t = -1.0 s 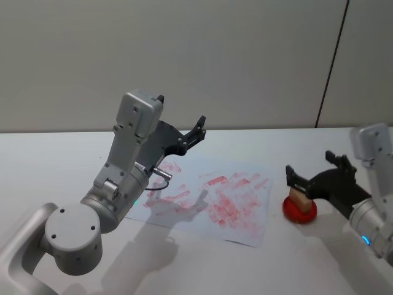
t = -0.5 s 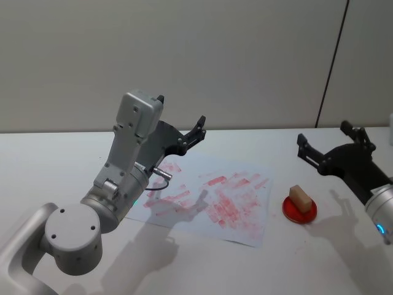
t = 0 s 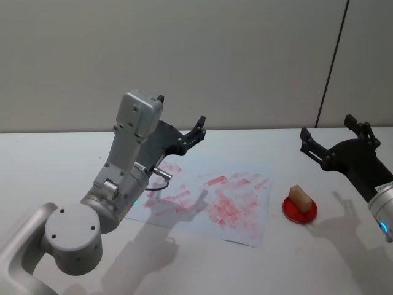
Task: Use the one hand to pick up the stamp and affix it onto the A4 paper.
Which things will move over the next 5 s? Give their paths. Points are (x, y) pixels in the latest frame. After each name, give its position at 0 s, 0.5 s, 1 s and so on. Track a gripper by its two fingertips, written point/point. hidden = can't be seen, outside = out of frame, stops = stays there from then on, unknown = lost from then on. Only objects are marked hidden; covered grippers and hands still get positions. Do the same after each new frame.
wooden stamp: (300, 200) (300, 200) (300, 200) (300, 200) (300, 200) (300, 200) (297, 197) (283, 185) (269, 173) (243, 177) (228, 194)
robot's right gripper: (305, 138)/(346, 126) (309, 147)/(348, 135) (308, 173)/(345, 161) (294, 199)/(327, 184) (286, 210)/(317, 194) (286, 212)/(313, 197) (292, 209)/(305, 202) (295, 207)/(302, 204) (274, 182)/(281, 178) (239, 182)/(246, 178) (226, 208)/(232, 203)

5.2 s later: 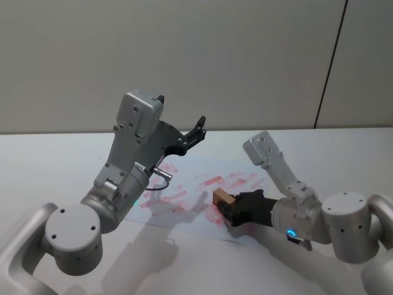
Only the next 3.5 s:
wooden stamp: (223, 202) (235, 182) (251, 168) (281, 178) (298, 190) (303, 196) (303, 202) (302, 205)
robot's right gripper: (223, 210)/(229, 205) (225, 202)/(231, 197) (250, 173)/(256, 169) (282, 188)/(289, 185) (298, 198)/(305, 194) (303, 205)/(310, 201) (296, 211)/(318, 199) (293, 214)/(323, 198)

